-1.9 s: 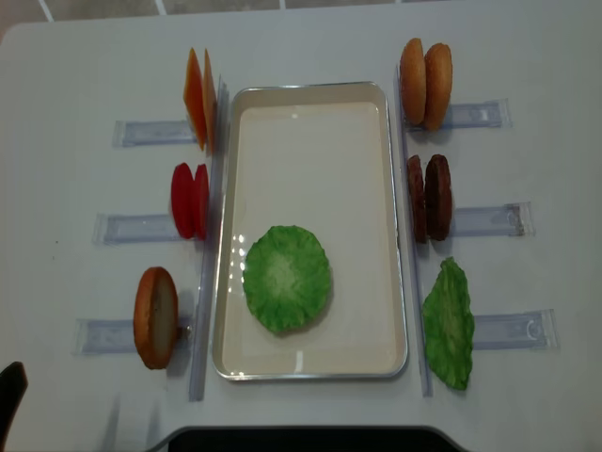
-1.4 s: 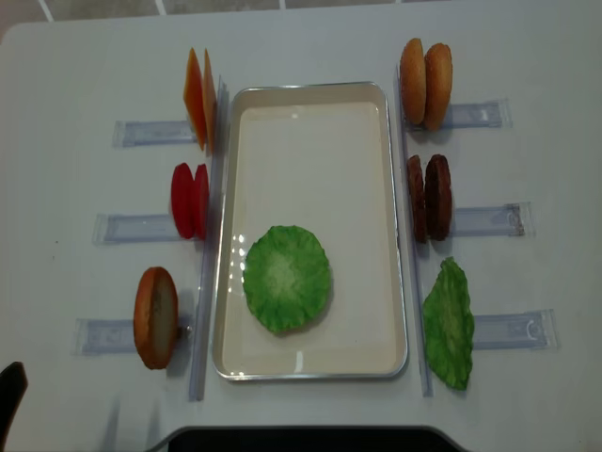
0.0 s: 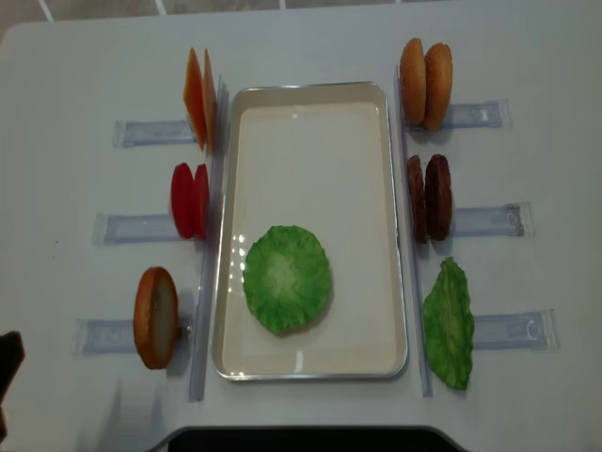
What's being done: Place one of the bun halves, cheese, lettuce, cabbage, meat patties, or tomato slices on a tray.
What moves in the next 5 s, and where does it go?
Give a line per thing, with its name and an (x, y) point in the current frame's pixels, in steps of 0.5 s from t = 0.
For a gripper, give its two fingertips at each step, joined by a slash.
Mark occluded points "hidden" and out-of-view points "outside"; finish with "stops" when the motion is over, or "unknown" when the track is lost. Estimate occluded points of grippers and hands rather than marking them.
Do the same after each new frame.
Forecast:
black gripper: (19, 337)/(0, 345) (62, 234)/(22, 232) (105, 175)/(63, 175) (140, 162)/(98, 162) (180, 167)/(138, 165) (202, 174)/(159, 170) (212, 182)/(171, 177) (219, 193)/(179, 187) (221, 203)/(182, 196) (220, 206)/(182, 199) (221, 208)/(182, 201)

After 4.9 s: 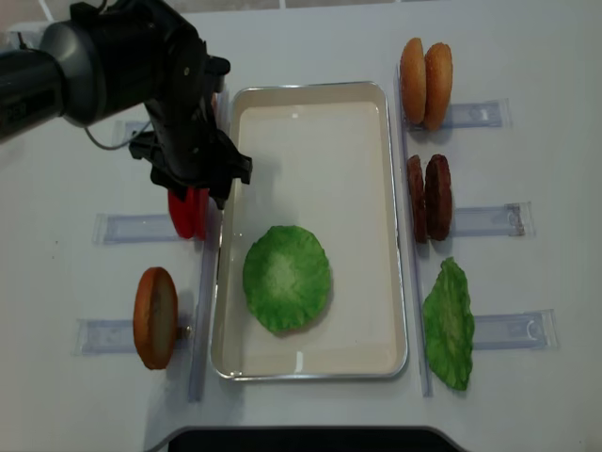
red tomato slice: (200, 202) (200, 202) (199, 202) (199, 189) (199, 169) (199, 152) (185, 194) (186, 229) (253, 233) (293, 229) (285, 249)
black gripper: (221, 208)/(182, 201) (212, 207)/(191, 203) (205, 206)/(195, 204) (203, 189)/(195, 188) (202, 167)/(193, 165) (199, 151)/(190, 149) (182, 194)/(174, 192) (182, 230)/(173, 229) (249, 231)/(241, 234) (287, 227)/(279, 233) (277, 248)/(271, 253)

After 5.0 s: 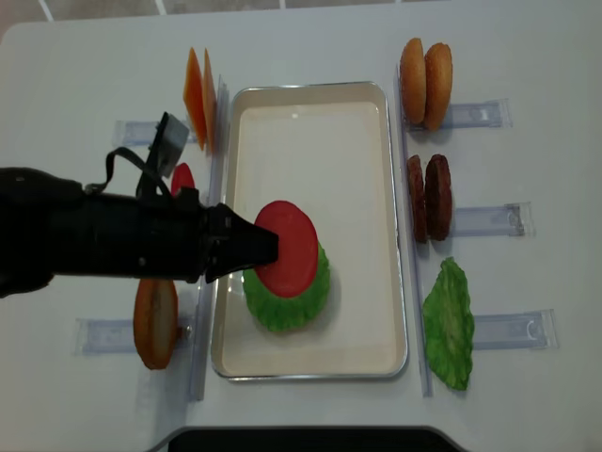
red tomato slice: (285, 249) (293, 262) (293, 269) (293, 271) (292, 276) (291, 279) (290, 278) (287, 276) (284, 279) (280, 283) (278, 284)
black gripper: (277, 248)/(271, 253) (287, 259)/(280, 265) (287, 265)/(280, 271) (286, 267)/(280, 274) (285, 271)/(279, 278) (285, 274)/(278, 281) (284, 273)/(278, 280) (282, 272)/(275, 279) (285, 271)/(269, 284) (288, 264)/(255, 286) (280, 259)/(249, 279)

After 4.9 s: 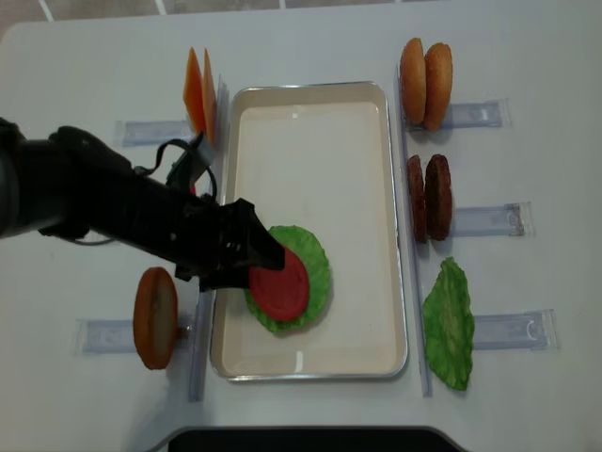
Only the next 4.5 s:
black gripper: (283, 258)/(251, 279) (274, 252)/(245, 272) (260, 211)/(230, 230) (182, 179)/(146, 191) (103, 146)/(62, 151) (29, 229)/(9, 231) outside outside outside outside

